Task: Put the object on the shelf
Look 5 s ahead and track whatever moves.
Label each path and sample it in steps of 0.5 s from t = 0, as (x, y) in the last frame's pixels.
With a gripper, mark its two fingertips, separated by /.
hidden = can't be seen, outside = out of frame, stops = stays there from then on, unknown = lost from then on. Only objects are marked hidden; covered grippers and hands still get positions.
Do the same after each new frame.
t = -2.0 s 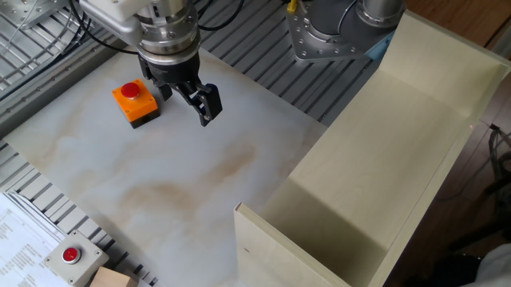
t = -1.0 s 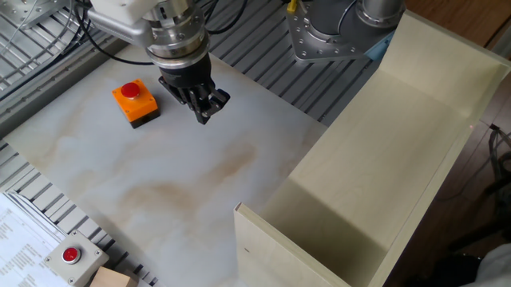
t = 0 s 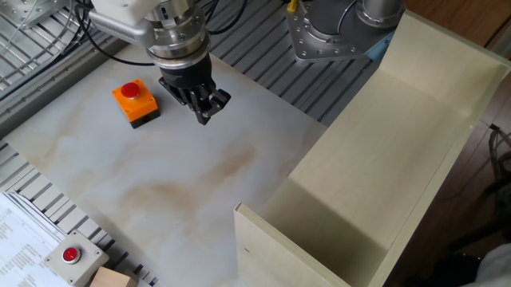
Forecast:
gripper: (204, 119)/(204, 119) (210, 121)/(198, 116) (209, 120)/(192, 113) (206, 119)/(190, 113) (206, 119)/(187, 112) (212, 121)/(174, 113) (204, 105)/(165, 103) (200, 107)/(165, 105) (186, 97)/(144, 98) (181, 90)/(140, 93) (163, 86)/(122, 93)

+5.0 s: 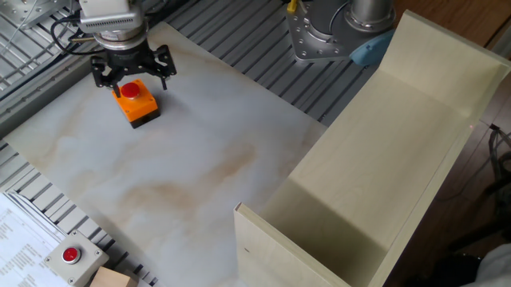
gripper: (163, 86)/(121, 93) (153, 87)/(112, 94) (150, 87)/(110, 95) (153, 89)/(114, 97) (157, 89)/(119, 98) (150, 86)/(113, 97) (153, 84)/(116, 96) (153, 87)/(115, 98) (152, 92)/(115, 103) (152, 97)/(115, 106) (136, 106)/(135, 107)

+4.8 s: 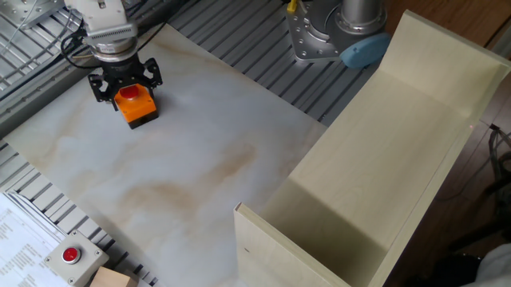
orange box with red button: (135, 104) (134, 100) (134, 89) (136, 78) (147, 63) (163, 52) (172, 44) (185, 22) (202, 17) (213, 23) (242, 33)
gripper: (144, 103)/(126, 108) (136, 103)/(135, 103) (135, 84)/(135, 84) (138, 80)/(138, 80) (150, 62)/(149, 62) (162, 55)/(161, 55) (174, 46)/(173, 46) (182, 30)/(182, 29) (202, 17)/(202, 17) (210, 22)/(210, 22) (245, 34)/(245, 34)

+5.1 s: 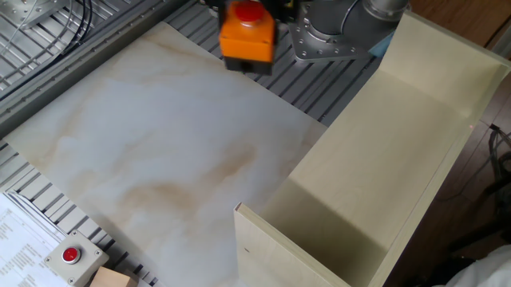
orange box with red button: (248, 36) (278, 56) (302, 81) (327, 106) (334, 121) (342, 136) (339, 140) (337, 146) (339, 146) stops
gripper: (250, 36)/(249, 36) (278, 53)/(277, 52) (304, 77)/(303, 77) (327, 100)/(326, 100) (342, 117)/(342, 117) (344, 131)/(344, 130) (340, 137)/(340, 137) (346, 147)/(331, 140) (361, 150)/(321, 131) (365, 150)/(324, 132) (368, 150)/(321, 130)

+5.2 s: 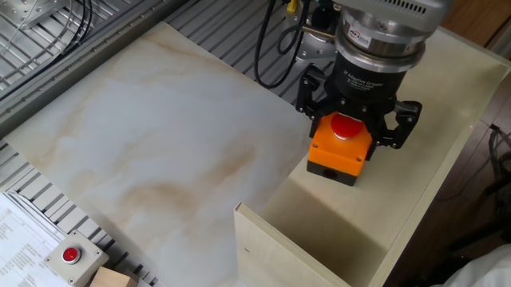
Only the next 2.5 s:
gripper: (368, 151)/(318, 131) (368, 150)/(314, 129) (391, 126)/(330, 106) (385, 87)/(381, 86) (366, 67)/(365, 66) (323, 58)/(322, 58)

